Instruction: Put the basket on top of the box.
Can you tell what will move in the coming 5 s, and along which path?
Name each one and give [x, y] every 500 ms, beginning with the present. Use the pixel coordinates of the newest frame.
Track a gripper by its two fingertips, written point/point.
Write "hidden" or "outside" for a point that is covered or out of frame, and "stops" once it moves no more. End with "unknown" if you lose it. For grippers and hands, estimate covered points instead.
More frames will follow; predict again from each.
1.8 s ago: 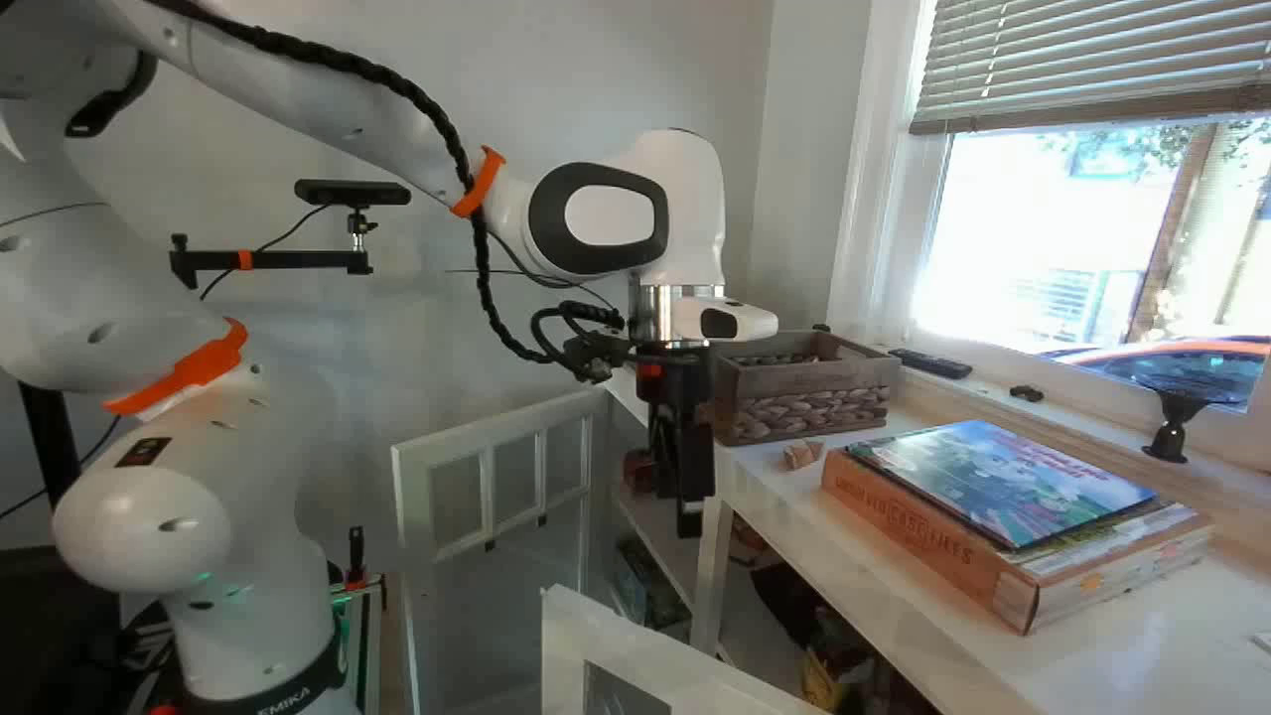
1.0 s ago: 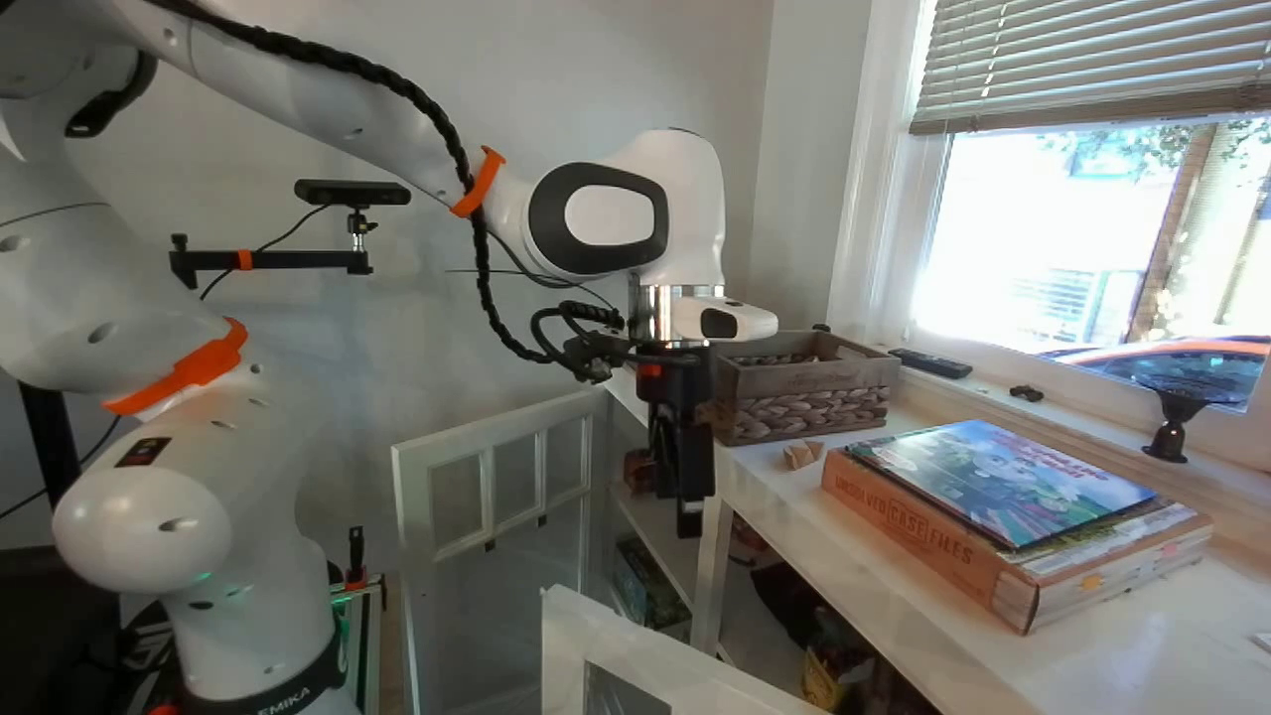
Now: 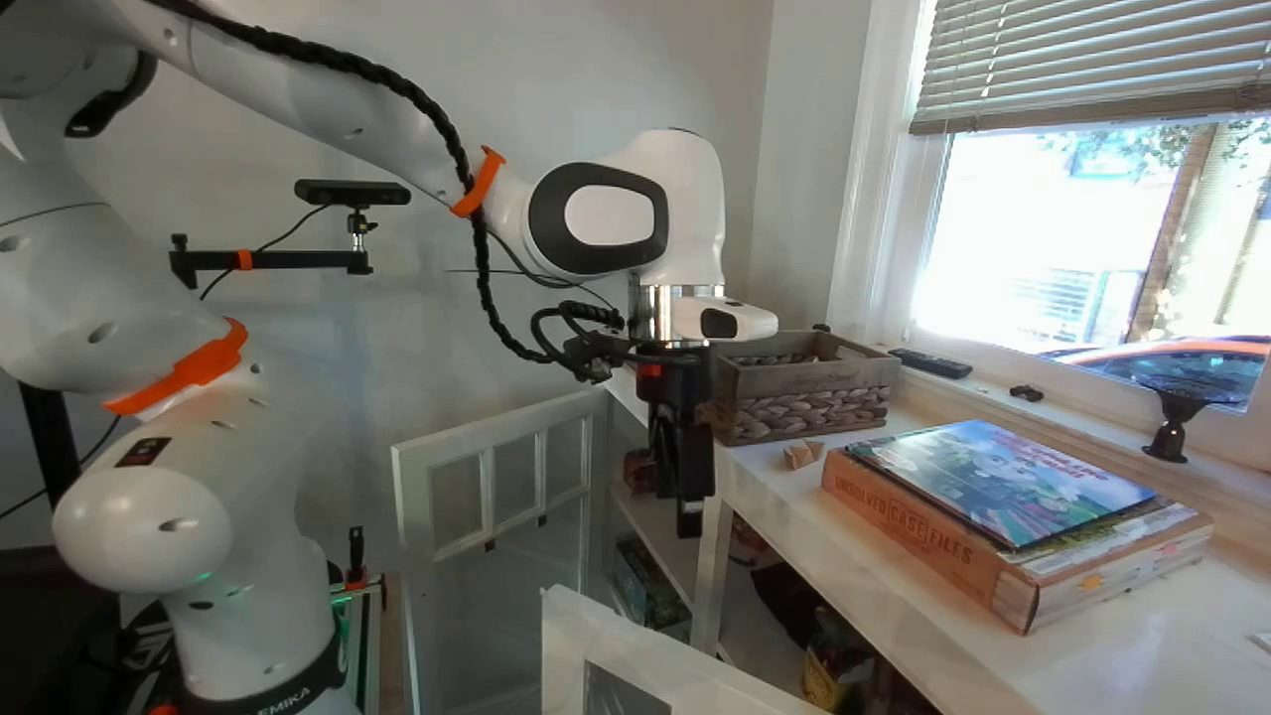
gripper: [690, 536]/[667, 500] [690, 536]/[667, 500] [690, 536]/[667, 500] [691, 536]/[667, 500] [758, 482]/[712, 460] [796, 435]/[741, 414] [802, 419]/[746, 395] [806, 417]/[750, 394] [815, 405]/[770, 373] [808, 397]/[766, 366] [820, 389]/[774, 362]

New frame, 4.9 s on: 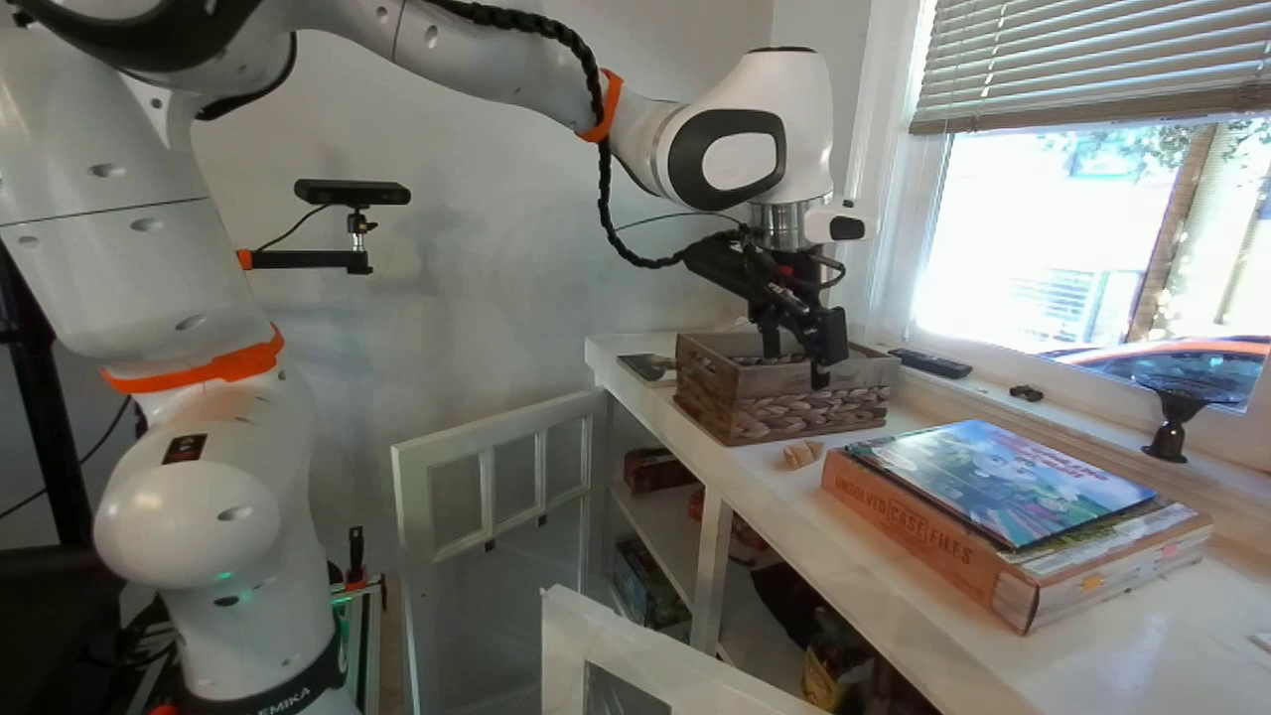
gripper: [819, 388]/[774, 360] [822, 387]/[775, 363] [813, 383]/[768, 358] [808, 391]/[781, 376] [798, 390]/[791, 385] [801, 389]/[794, 384] [814, 377]/[807, 373] [822, 375]/[814, 371] [821, 386]/[814, 382] [824, 398]/[817, 393] [839, 382]/[814, 365]

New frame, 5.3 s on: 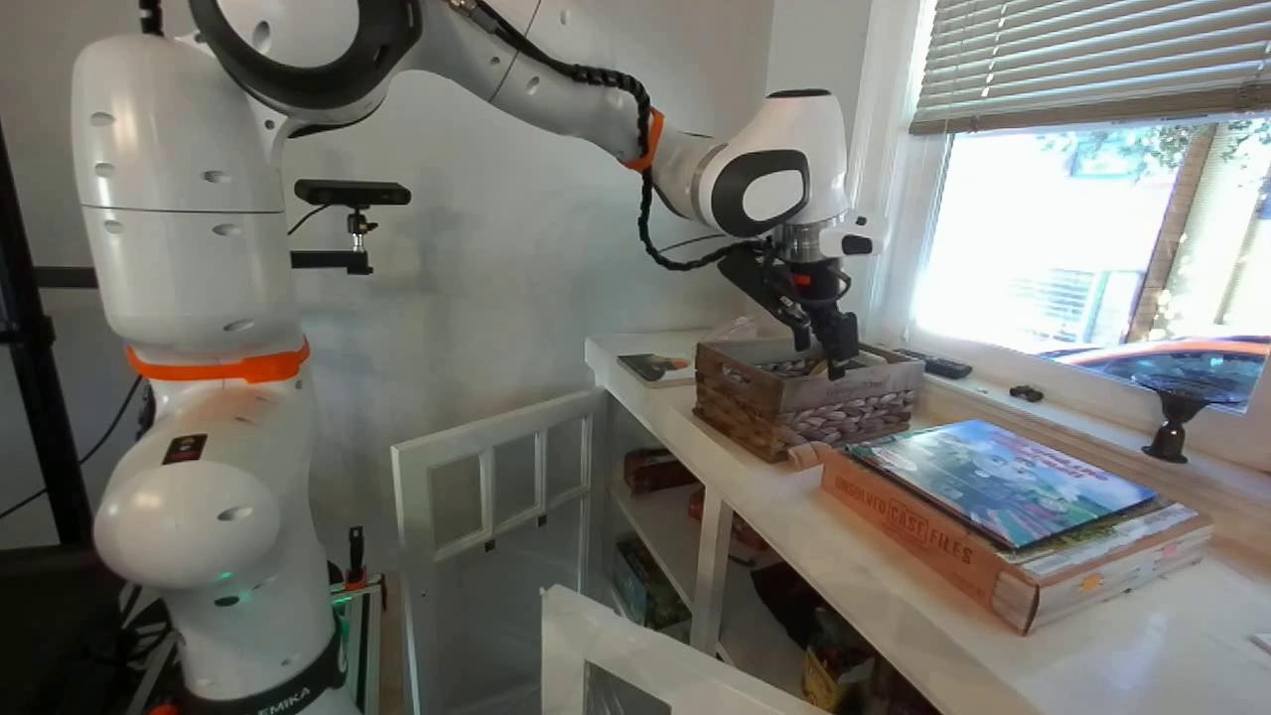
brown woven basket: [806, 397] [806, 397] [812, 397] [812, 397] [812, 397] [812, 397] [811, 397] [800, 394] [780, 392] [761, 390] [752, 387]
gripper: [836, 378]/[804, 352] [808, 372]/[789, 342] [794, 379]/[786, 349] [776, 378]/[773, 349] [758, 390]/[760, 363] [765, 407]/[764, 379] [762, 419]/[761, 394] [766, 415]/[766, 401] [771, 414]/[771, 404] [775, 414]/[775, 406] [784, 409]/[785, 403]

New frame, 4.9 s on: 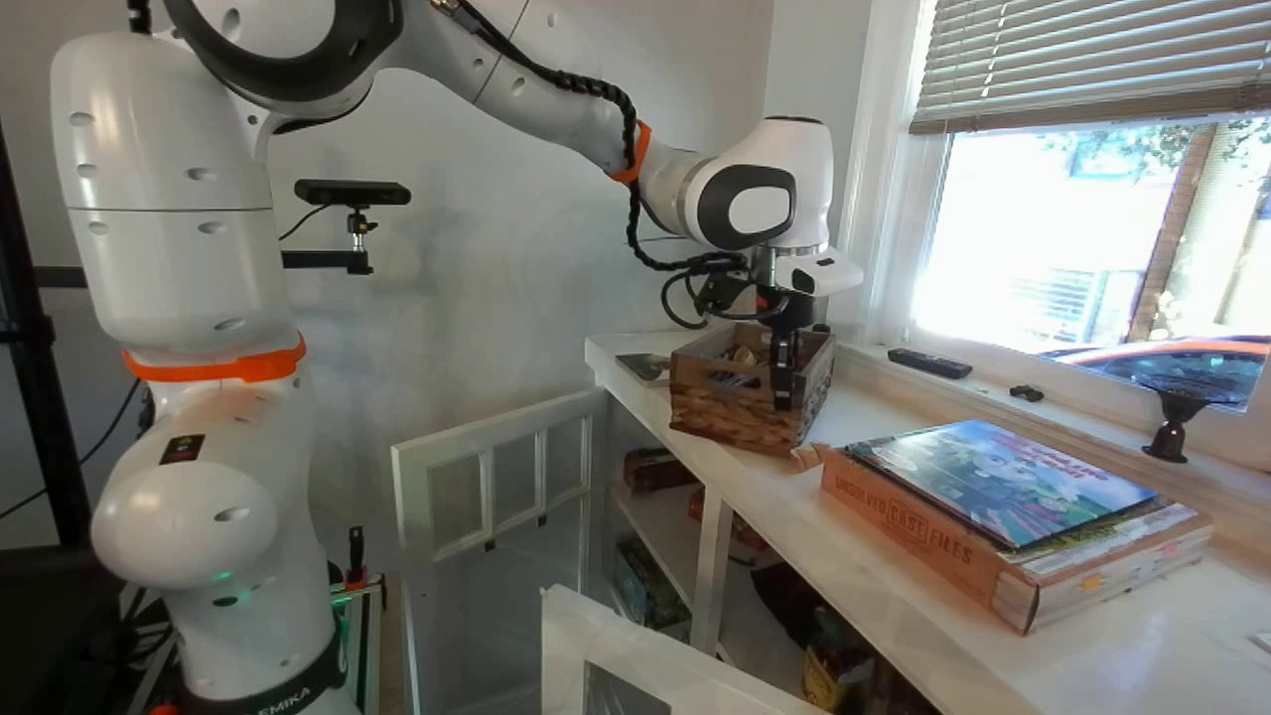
brown woven basket: [753, 387] [750, 386] [757, 381] [774, 362] [796, 340] [825, 342] [853, 345] [881, 350] [902, 362] [919, 372] [936, 388]
gripper: [783, 410]/[783, 403] [789, 407]/[790, 401] [793, 404]/[795, 398] [805, 383]/[807, 376] [824, 359]/[827, 352] [843, 362]/[848, 355] [850, 366]/[856, 358] [860, 385]/[869, 377] [874, 397]/[884, 389] [886, 407]/[896, 398] [900, 420]/[912, 412]

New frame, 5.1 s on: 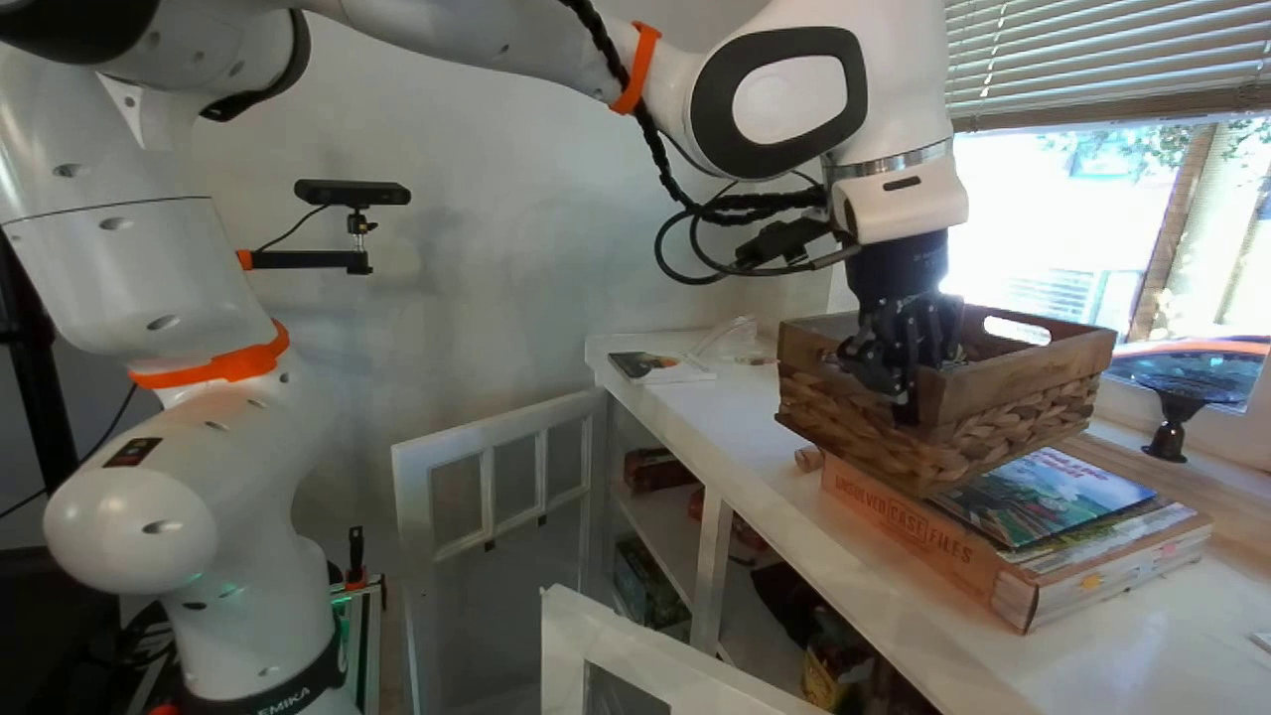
brown woven basket: [941, 393] [960, 408] [976, 414] [984, 419] [991, 423] [994, 435] stops
gripper: [908, 424]/[919, 416] [928, 438]/[939, 430] [945, 442]/[957, 433] [955, 450]/[966, 442] [966, 451]/[977, 443] [971, 463]/[982, 455] [972, 472]/[983, 464] [991, 446]/[1027, 417] [986, 411]/[1033, 362] [935, 377]/[958, 337] [915, 349]/[901, 316]

